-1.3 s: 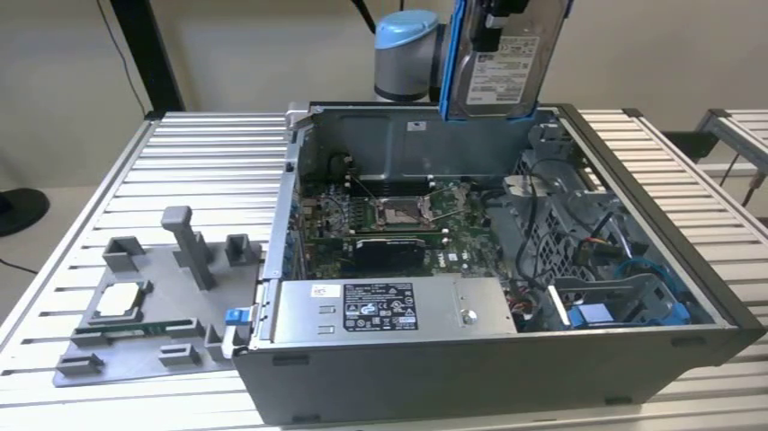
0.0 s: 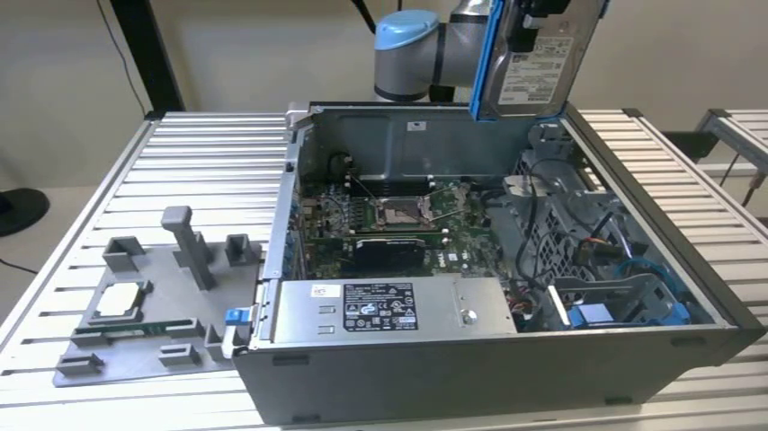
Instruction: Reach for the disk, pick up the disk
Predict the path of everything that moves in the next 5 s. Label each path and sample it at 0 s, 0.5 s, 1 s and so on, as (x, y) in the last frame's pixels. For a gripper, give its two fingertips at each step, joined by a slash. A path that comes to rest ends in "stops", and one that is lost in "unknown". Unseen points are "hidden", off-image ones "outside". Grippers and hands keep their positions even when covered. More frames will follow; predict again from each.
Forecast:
hard disk in blue caddy: (536, 48) (549, 48) (563, 48) (571, 48) (579, 48) (585, 49) (590, 55) (600, 65) (610, 75) (619, 85) (628, 95)
gripper: (524, 42)/(524, 42) (537, 42)/(537, 42) (549, 42)/(549, 42) (560, 42)/(560, 42) (568, 42)/(568, 42) (570, 43)/(570, 43) (575, 51)/(575, 51) (584, 61)/(584, 61) (593, 70)/(593, 70) (602, 80)/(602, 80) (614, 92)/(614, 92)

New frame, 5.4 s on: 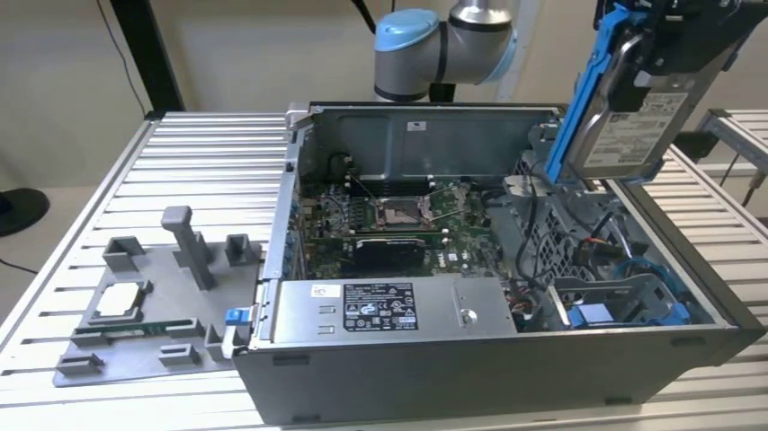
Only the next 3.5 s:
hard disk in blue caddy: (635, 103) (643, 112) (649, 119) (653, 127) (656, 135) (661, 143) (665, 152) (670, 162)
gripper: (622, 101)/(622, 101) (629, 111)/(629, 111) (634, 119)/(634, 119) (639, 127)/(639, 127) (643, 134)/(643, 134) (648, 143)/(648, 143) (652, 152)/(652, 152) (657, 160)/(657, 160)

